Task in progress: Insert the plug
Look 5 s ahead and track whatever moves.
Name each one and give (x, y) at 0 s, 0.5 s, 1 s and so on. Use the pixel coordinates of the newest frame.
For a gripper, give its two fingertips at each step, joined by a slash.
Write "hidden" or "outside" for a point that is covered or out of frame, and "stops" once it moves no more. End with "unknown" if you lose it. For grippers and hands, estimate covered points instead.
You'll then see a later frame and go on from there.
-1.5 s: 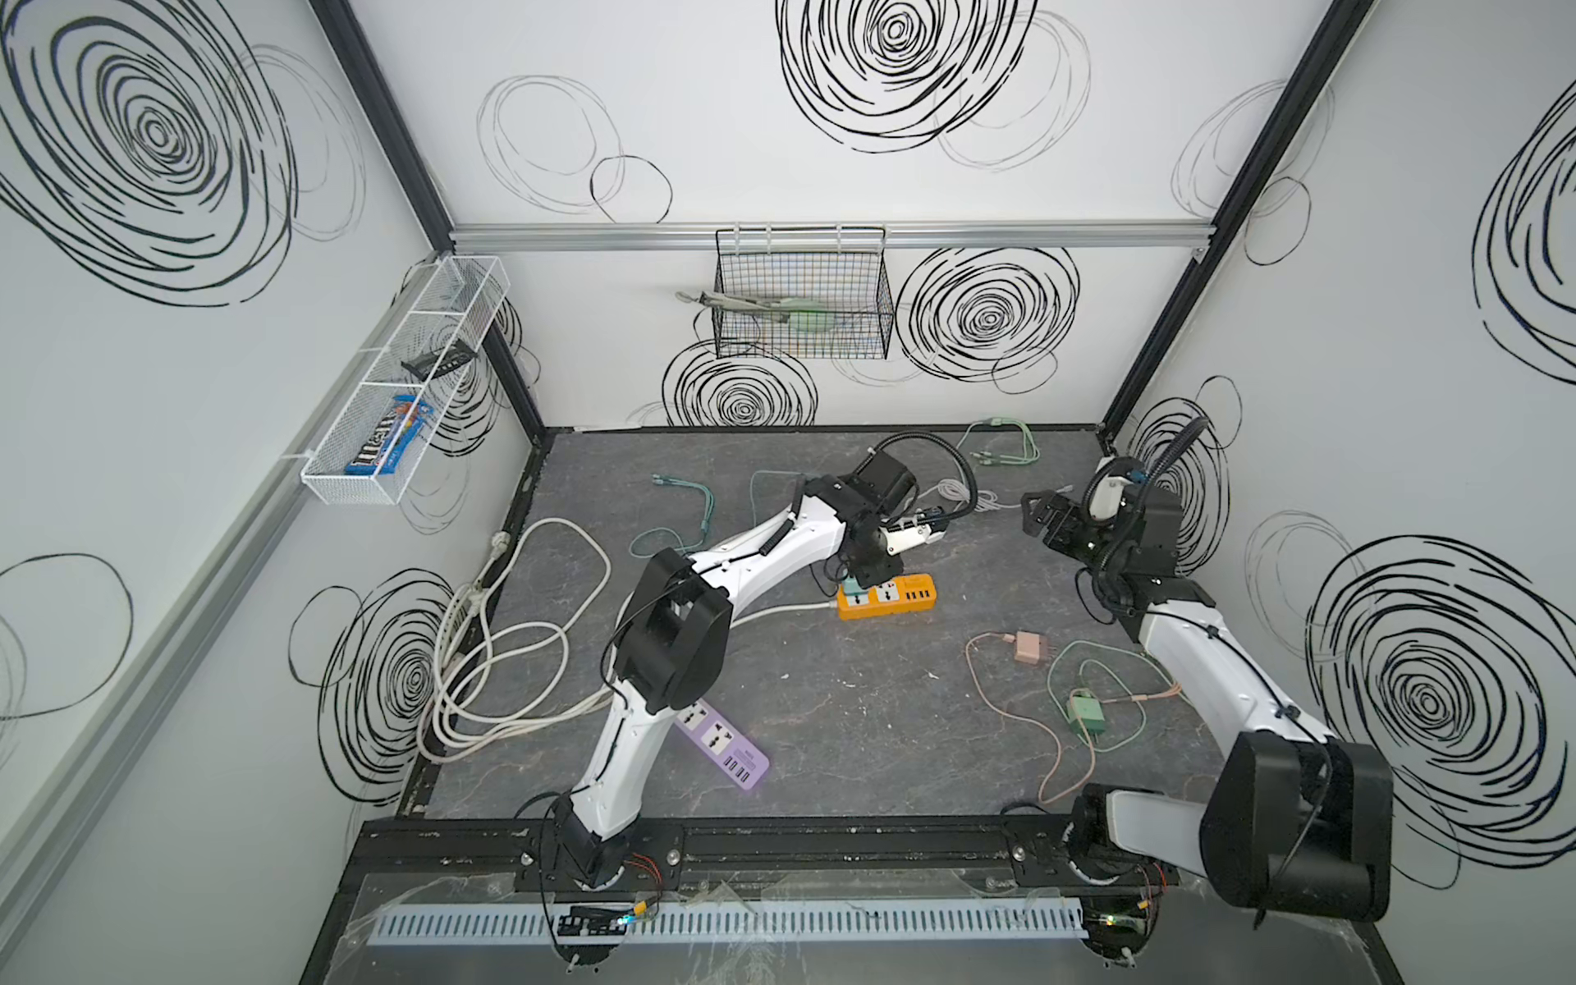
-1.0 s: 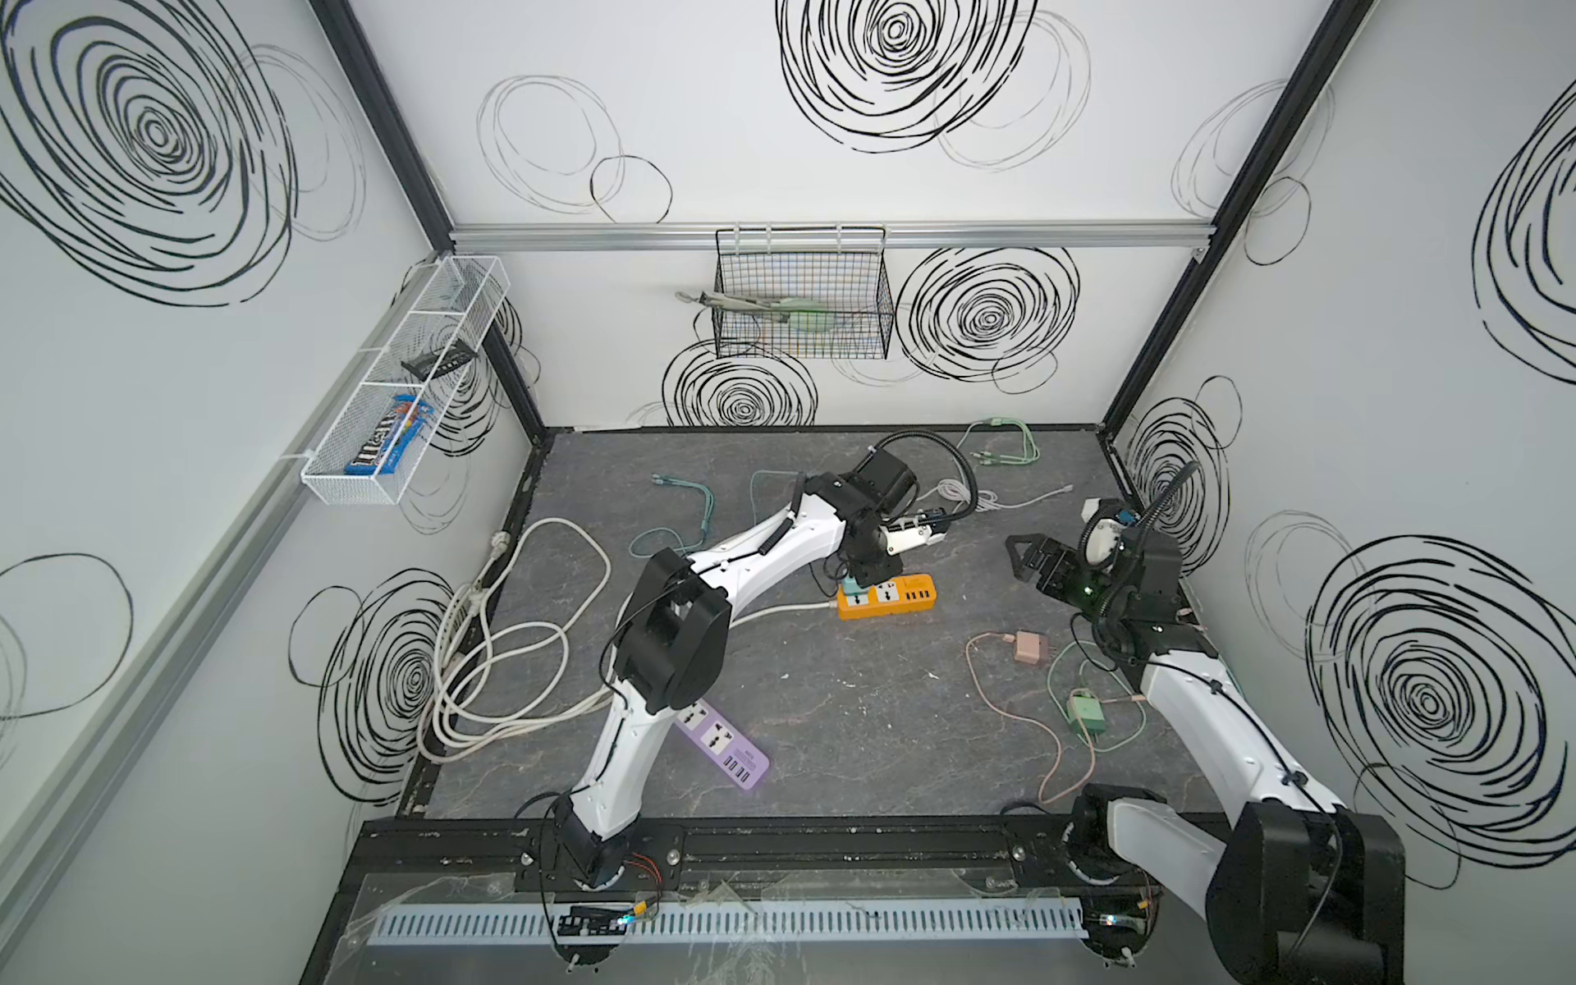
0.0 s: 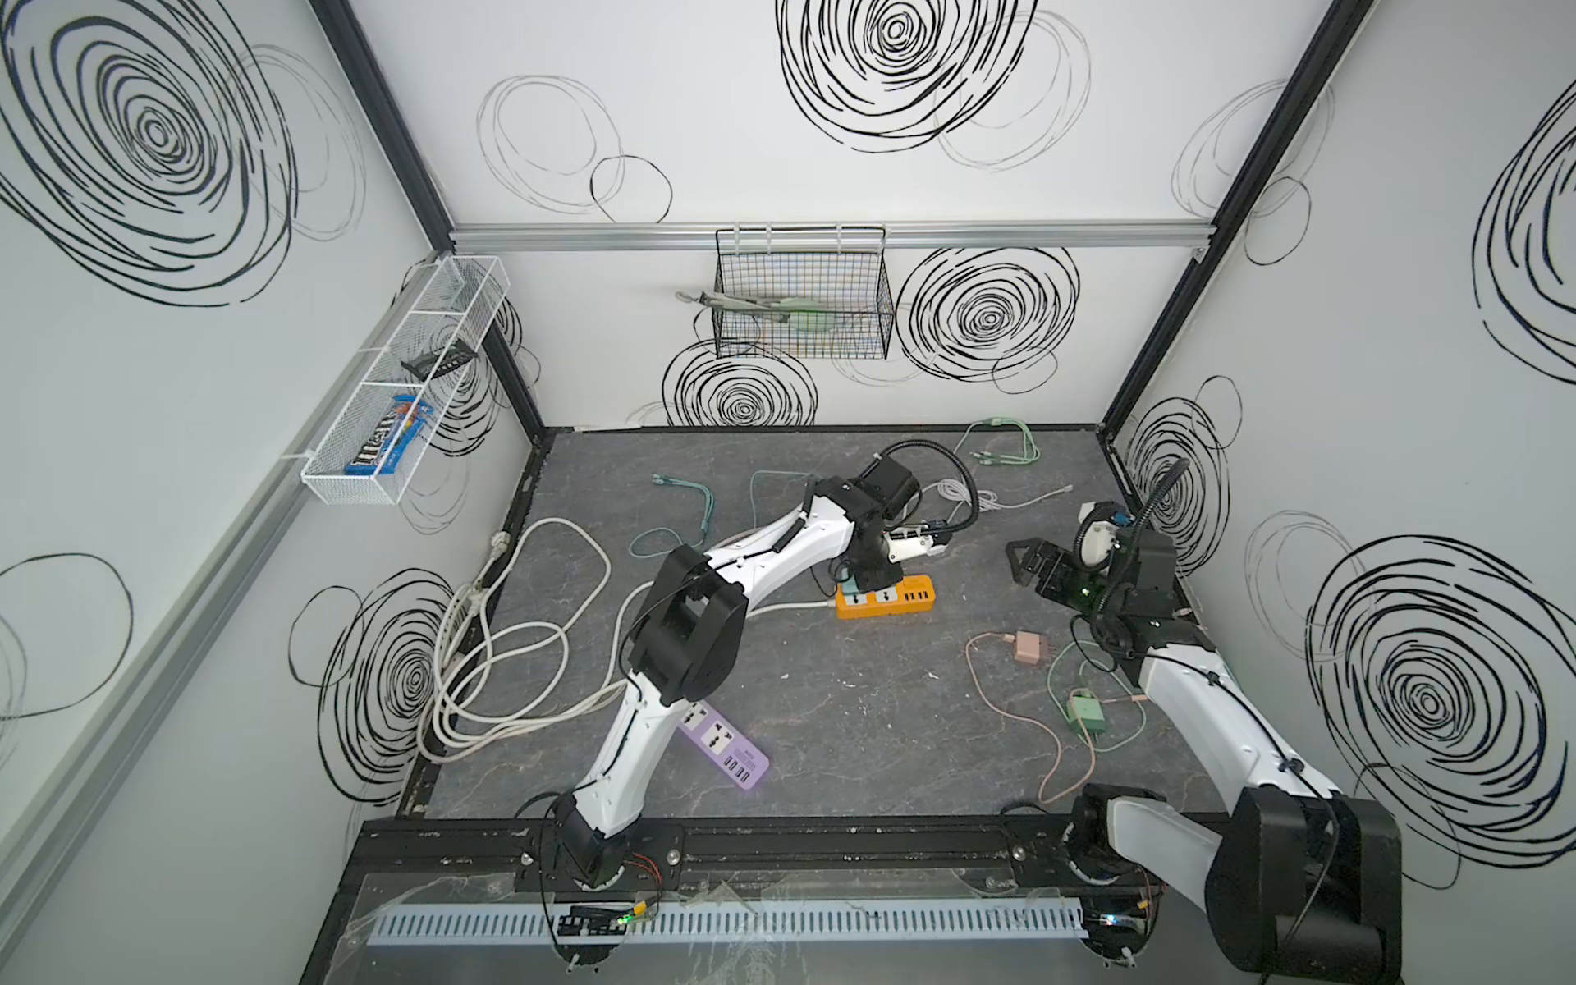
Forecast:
left gripper: (867, 589)/(894, 581) (867, 588)/(894, 580) (867, 587)/(894, 579) (859, 586)/(891, 581) (851, 646)/(884, 632) (842, 707)/(877, 682) (836, 686)/(862, 657) (820, 653)/(840, 623) (830, 633)/(847, 603) (820, 640)/(832, 603) (785, 649)/(795, 612)
right gripper: (1007, 544)/(1015, 581) (986, 552)/(996, 585) (964, 560)/(978, 589) (953, 564)/(968, 593) (946, 585)/(959, 612) (938, 606)/(950, 630) (922, 610)/(936, 635) (899, 598)/(911, 623) (889, 589)/(901, 616) stops

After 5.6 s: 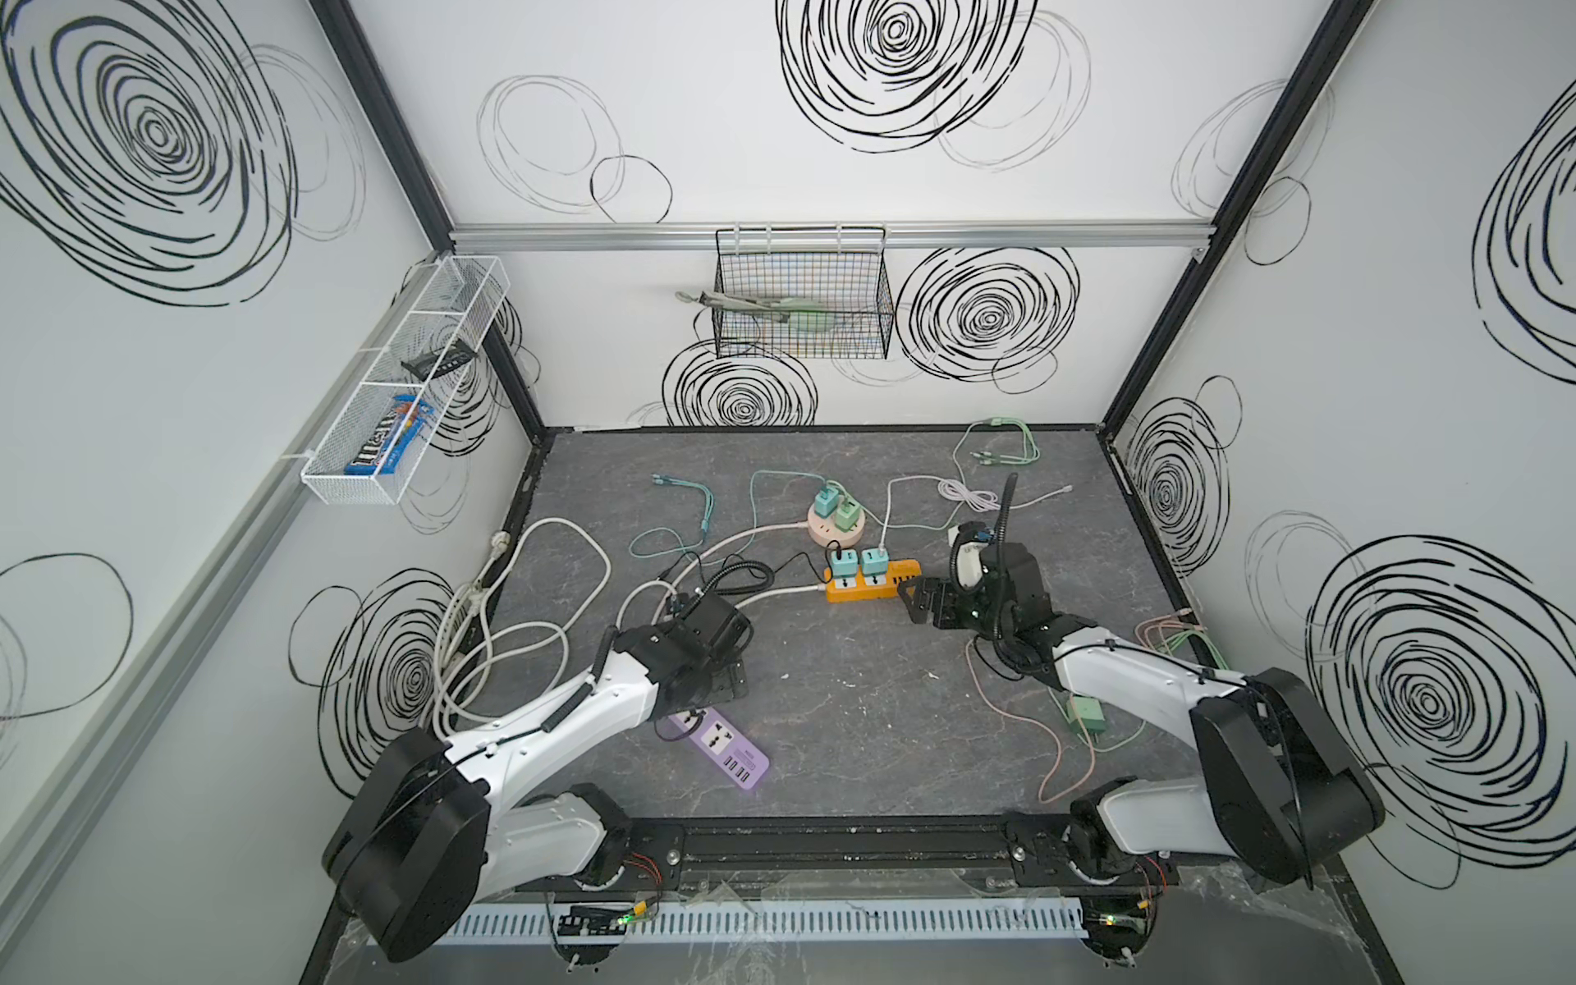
purple power strip: (719, 741) (719, 741) (743, 746) (803, 702) (856, 673) (855, 670) (855, 670) (859, 671) (869, 672) (879, 674) (885, 674)
left gripper: (729, 697)/(744, 670) (697, 734)/(734, 714) (719, 713)/(763, 704) (777, 673)/(815, 662) (815, 647)/(832, 623) (783, 613)/(780, 575) (748, 611)/(740, 571) (732, 611)/(722, 569) (739, 611)/(730, 569) (745, 611)/(737, 569) (756, 611)/(750, 568)
right gripper: (899, 581)/(914, 621) (899, 581)/(914, 621) (900, 581)/(915, 621) (900, 587)/(916, 626) (872, 623)/(895, 659) (823, 676)/(859, 709) (815, 672)/(856, 700) (816, 669)/(855, 698) (829, 669)/(857, 705) (843, 668)/(859, 713) (854, 664)/(864, 716)

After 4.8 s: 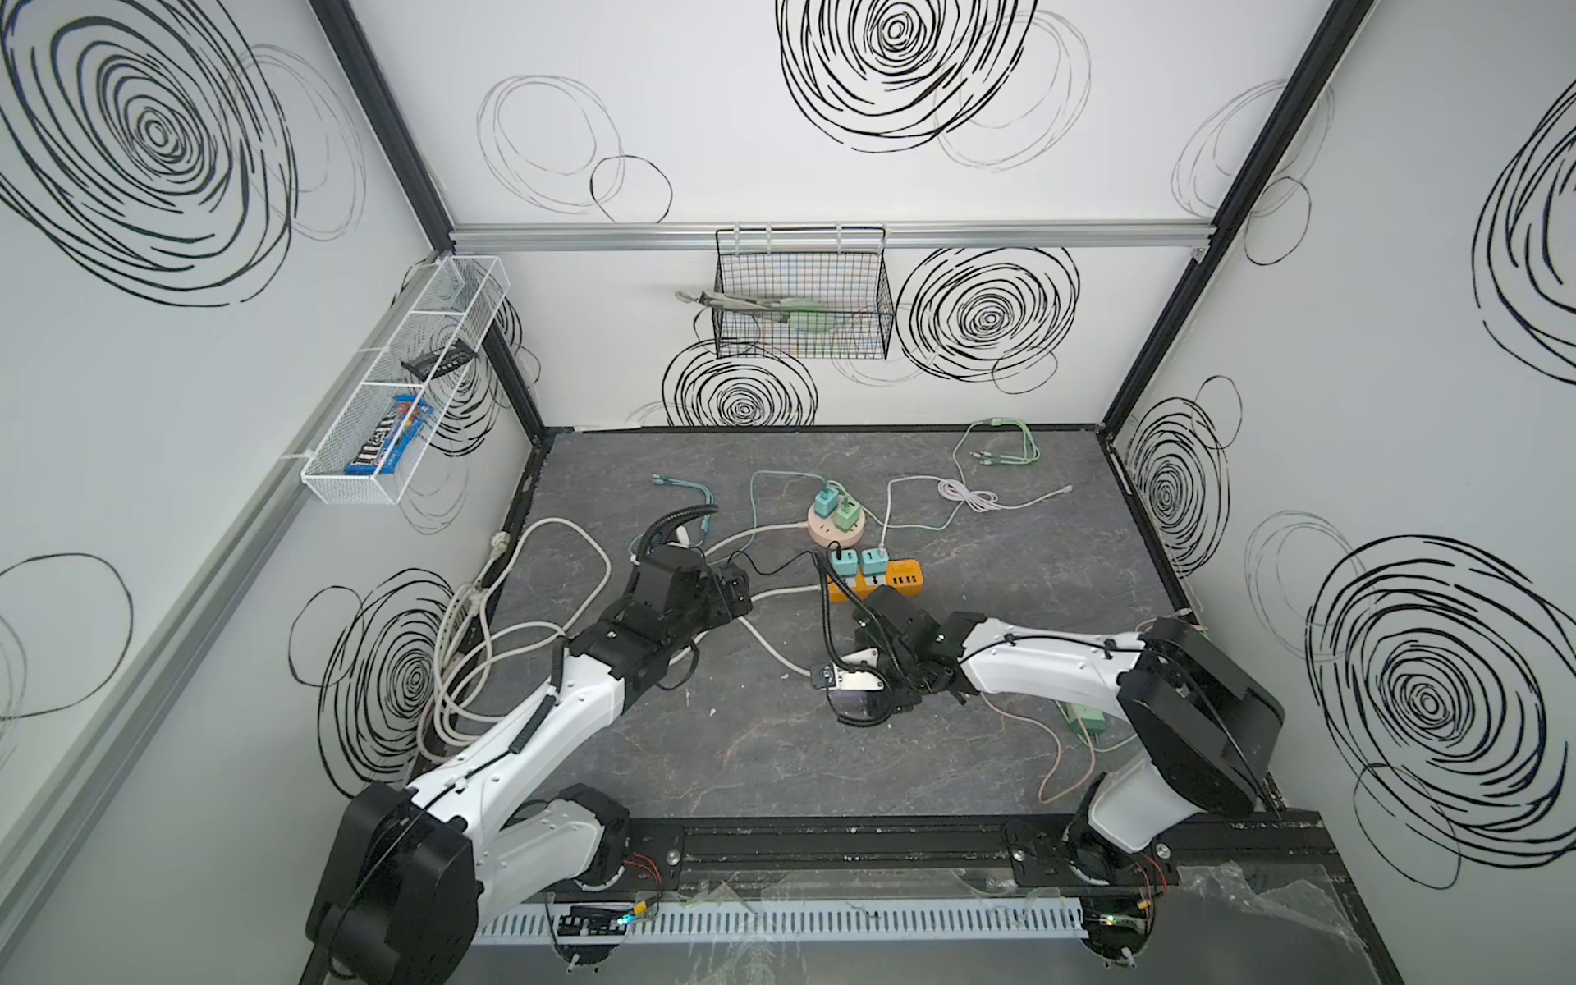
pink charger plug: hidden (1029, 648) (1029, 648) (1029, 648) (1029, 648) (1029, 648) (1030, 648) (1030, 642) (1012, 610) (962, 572) (947, 550)
left gripper: (749, 611)/(741, 569) (765, 611)/(760, 567) (796, 604)/(793, 559) (796, 603)/(793, 557) (791, 603)/(789, 557) (787, 602)/(784, 557) (783, 602)/(779, 558) (795, 609)/(796, 566) (855, 622)/(872, 585) (909, 614)/(933, 579) (919, 591)/(944, 559)
right gripper: (850, 667)/(859, 717) (859, 660)/(869, 714) (970, 575)/(973, 620) (1010, 585)/(1033, 620) (1013, 597)/(1038, 648) (1017, 607)/(1038, 672) (1032, 618)/(1036, 668) (1031, 622)/(1034, 658) (1019, 591)/(1021, 632) (965, 552)/(968, 592) (961, 539)/(963, 574)

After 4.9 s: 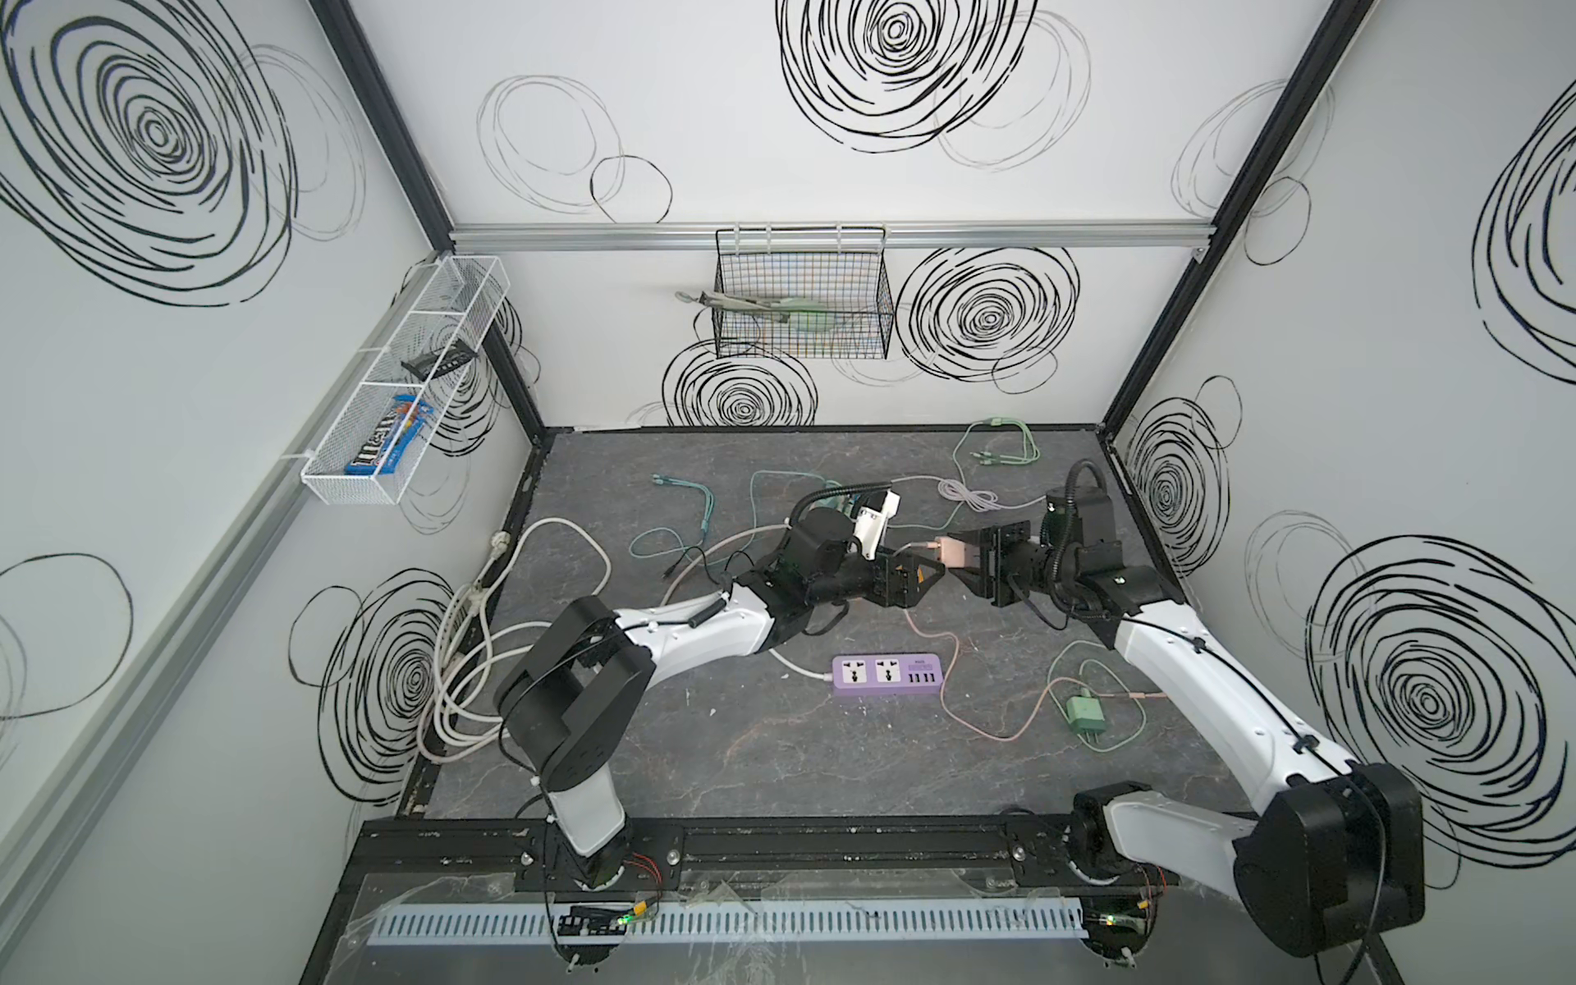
pink charger plug: (953, 552) (923, 544) (892, 537) (862, 529) (866, 540) (823, 617) (783, 693) hidden hidden hidden hidden
left gripper: (923, 596)/(948, 564) (904, 573)/(928, 538) (884, 550)/(909, 511) (864, 527)/(889, 485) (864, 542)/(889, 507) (825, 594)/(840, 562) (787, 649)/(792, 618) (793, 717)/(806, 683) (786, 731)/(804, 697) (827, 687)/(841, 656) (874, 642)/(882, 615)
right gripper: (955, 537)/(955, 571) (982, 546)/(992, 587) (1010, 555)/(1029, 602) (1037, 564)/(1066, 618) (1017, 588)/(1049, 640) (1001, 578)/(1029, 618) (981, 566)/(1007, 595) (967, 560)/(992, 590) (963, 551)/(990, 585) (934, 564)/(952, 591) (904, 580)/(912, 600)

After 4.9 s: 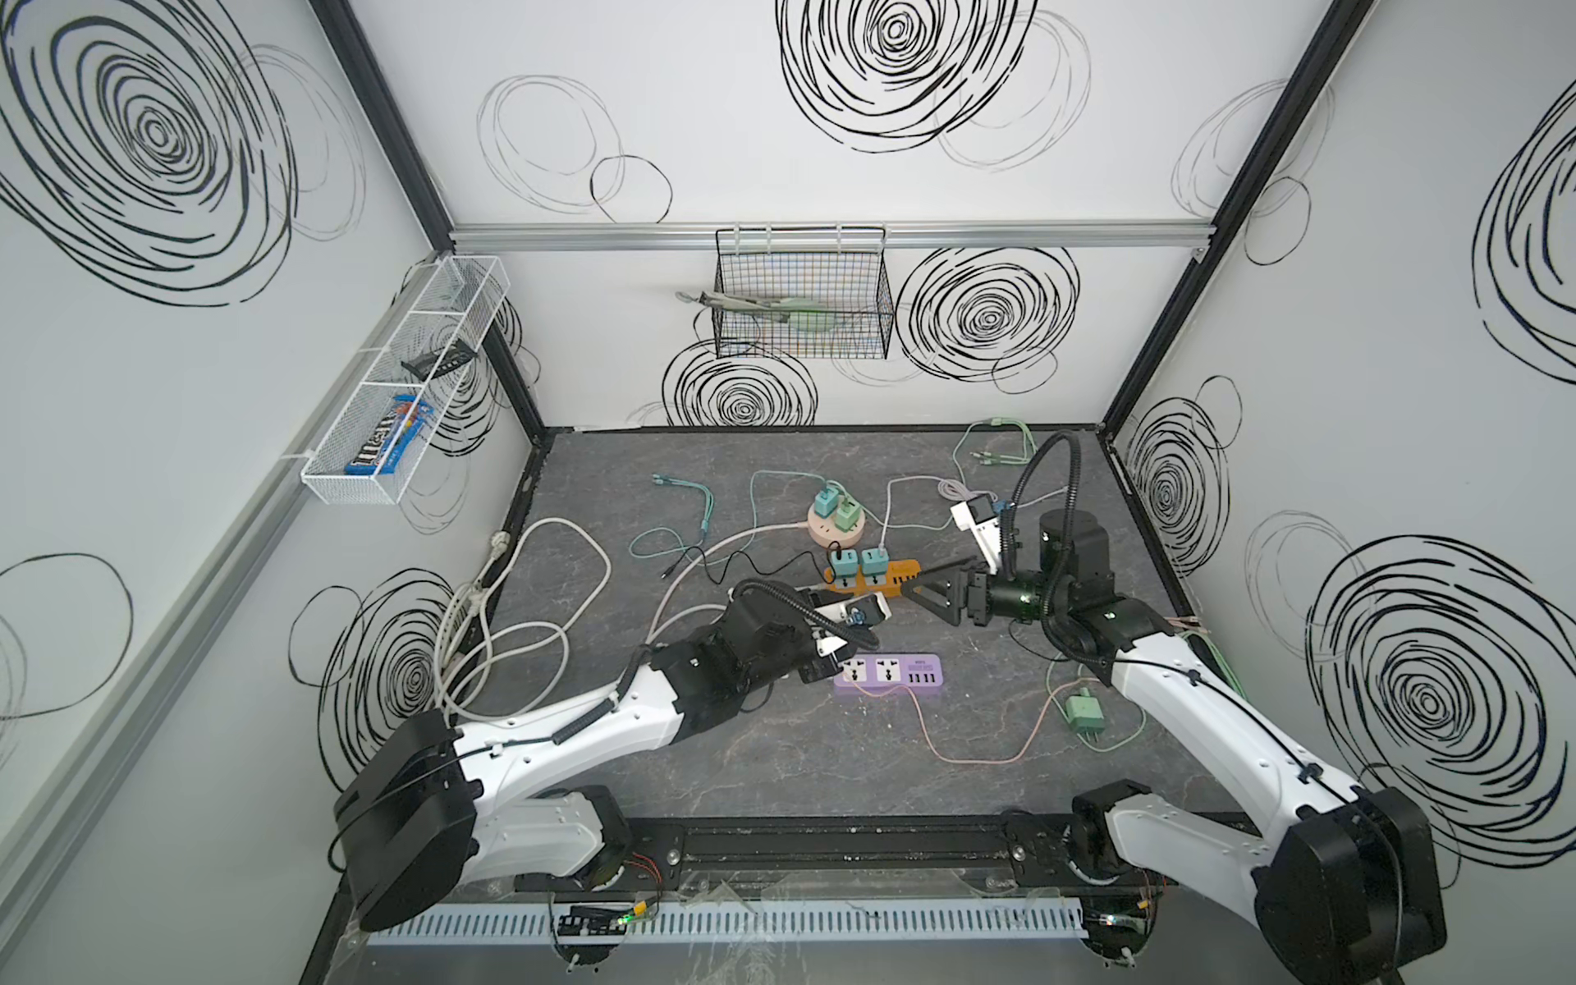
pink charger plug: hidden hidden hidden (875, 566) (866, 566) (861, 567) (857, 565) (845, 557) (832, 555) (824, 544) (810, 517)
left gripper: (872, 643)/(879, 616) (884, 641)/(894, 613) (847, 621)/(867, 584) (828, 588)/(843, 557) (856, 580)/(860, 560) (868, 582)/(868, 567) (861, 582)/(863, 569) (847, 574)/(853, 559) (832, 572)/(839, 558) (824, 561)/(832, 549) (810, 538)/(819, 523)
right gripper: (906, 579)/(914, 598) (897, 585)/(906, 606) (894, 575)/(900, 592) (887, 561)/(890, 574) (876, 563)/(880, 576) (870, 565)/(874, 579) (877, 561)/(889, 582) (946, 564)/(969, 597) (1034, 604)/(1049, 632) (1043, 615)/(1062, 647) (1025, 523)/(1035, 566)

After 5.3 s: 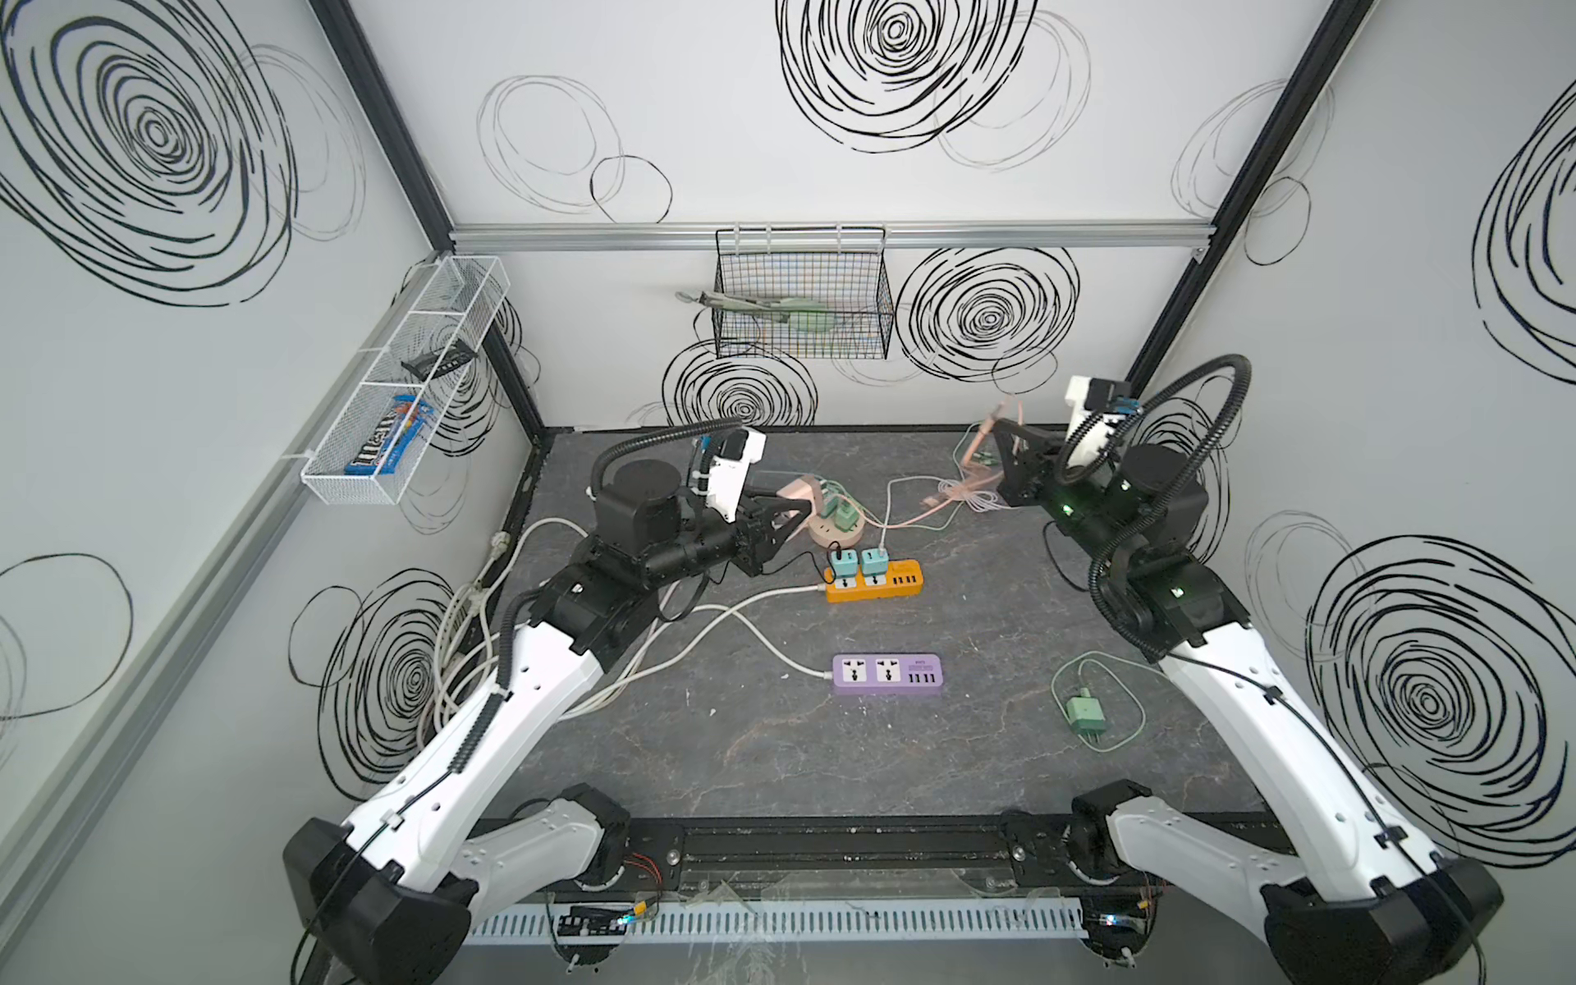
pink charger plug: (798, 497) (562, 422) hidden hidden hidden hidden hidden hidden hidden hidden hidden
left gripper: (798, 522)/(810, 505) (562, 436)/(573, 421) (487, 433)/(502, 423) (550, 474)/(568, 468) (711, 557)/(731, 543) (781, 658)/(808, 634) (822, 676)/(852, 666) (843, 680)/(870, 675) stops
right gripper: (995, 426)/(1000, 480) (765, 416)/(778, 453) (647, 508)/(674, 537) (706, 555)/(730, 585) (859, 523)/(876, 568) (938, 522)/(949, 569) (975, 534)/(990, 580) (988, 534)/(1002, 584) stops

